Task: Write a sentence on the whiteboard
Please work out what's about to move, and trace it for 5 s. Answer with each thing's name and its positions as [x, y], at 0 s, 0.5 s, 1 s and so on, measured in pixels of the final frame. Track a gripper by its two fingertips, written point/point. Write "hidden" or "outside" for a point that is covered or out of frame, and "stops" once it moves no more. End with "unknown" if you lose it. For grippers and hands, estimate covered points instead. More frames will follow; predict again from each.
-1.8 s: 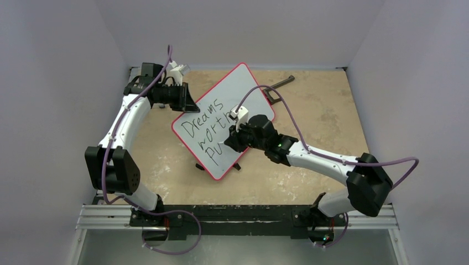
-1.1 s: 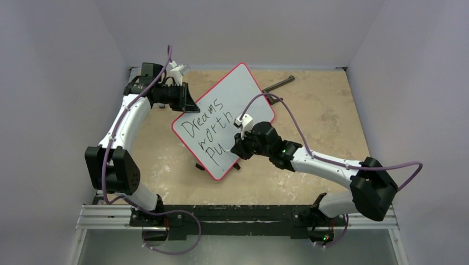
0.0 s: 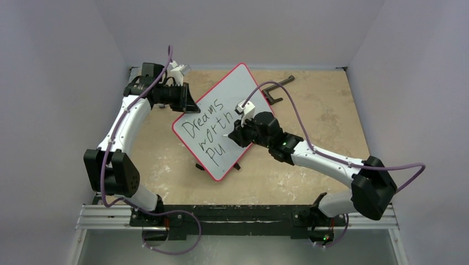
white marker pen: [230, 135] [229, 135] [234, 142] [235, 144] [232, 140] [230, 134] [232, 132] [238, 134] [241, 135] [241, 133] [239, 131]
robot's right gripper: [230, 134]/[231, 133] [229, 135]/[230, 133] [232, 139]/[233, 138] [235, 145]/[236, 144] [229, 138]/[230, 137] [230, 132]/[231, 131] [230, 130]/[232, 129] [237, 130]/[238, 129] [241, 134]/[242, 133] [241, 131]/[242, 131] [237, 127]/[239, 126]

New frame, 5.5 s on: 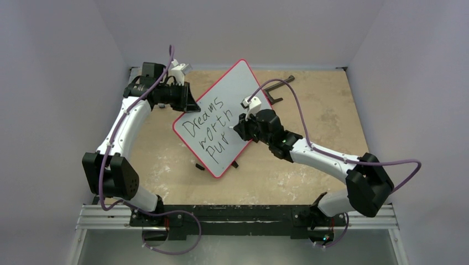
robot's right gripper: [235, 127]/[236, 126] [233, 129]/[235, 128] [235, 130]/[236, 129] [238, 130]/[240, 130] [239, 136]/[241, 135] [234, 133]/[235, 132] [240, 125]/[242, 124] [240, 127]/[241, 126] [238, 123]/[240, 122] [240, 129]/[242, 128] [242, 130]/[243, 129]

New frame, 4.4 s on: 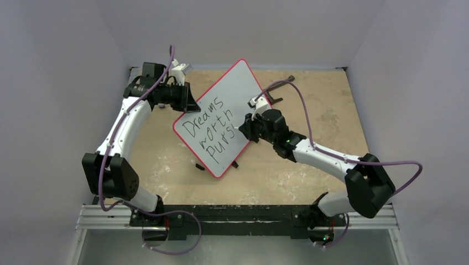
white marker pen: [241, 128] [243, 131] [241, 124] [241, 122] [243, 127] [247, 126] [248, 122] stops
robot's right gripper: [240, 128]/[241, 127] [241, 130]/[243, 129] [241, 125]/[242, 124] [239, 120]/[241, 120] [242, 127]/[243, 127] [246, 127]/[248, 126] [249, 120]/[250, 120] [247, 118]/[249, 118] [246, 119]/[248, 119] stops

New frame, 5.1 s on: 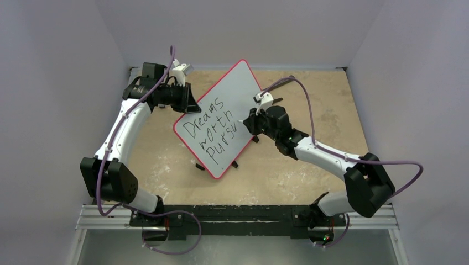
robot's right gripper: [244, 121]/[246, 120] [246, 124]/[247, 123] [248, 128]/[250, 127] [242, 115]/[244, 115] [242, 116]/[243, 116] [247, 113]/[249, 112] [249, 116]/[251, 115] [249, 118]/[250, 117] [251, 123]/[253, 122] [249, 117]/[251, 117] [251, 113]/[252, 113]

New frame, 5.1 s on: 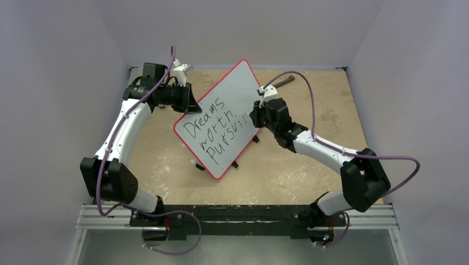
white marker pen: [252, 115] [254, 120] [258, 117] [264, 107] [259, 107] [257, 107] [257, 113] [258, 110] stops
robot's right gripper: [251, 114]/[253, 113] [252, 118]/[254, 117] [255, 121]/[256, 121] [263, 106]/[265, 106] [259, 106]/[260, 106] [256, 106]/[257, 105] [256, 112]/[258, 112] [257, 110]/[259, 109] stops

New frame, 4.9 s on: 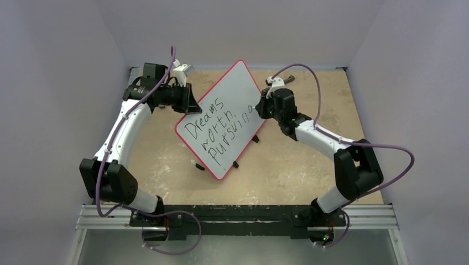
white marker pen: [258, 108] [260, 115] [262, 124] [260, 120] [259, 116] [259, 113] [261, 113] [263, 114] stops
robot's left gripper: [200, 110]/[202, 110] [200, 110]/[202, 110] [200, 110]/[202, 110] [200, 110]/[202, 111] [201, 110]/[202, 111] [201, 110]/[202, 111] [200, 110]/[201, 110] [196, 111]/[199, 113] [192, 115]/[198, 117] [191, 115]/[198, 119] [189, 115]/[197, 119]
robot's right gripper: [257, 107]/[258, 107] [259, 114]/[260, 114] [260, 123]/[262, 123] [256, 123]/[258, 123] [256, 115]/[258, 114] [258, 111]/[260, 111] [261, 114]/[262, 113] stops

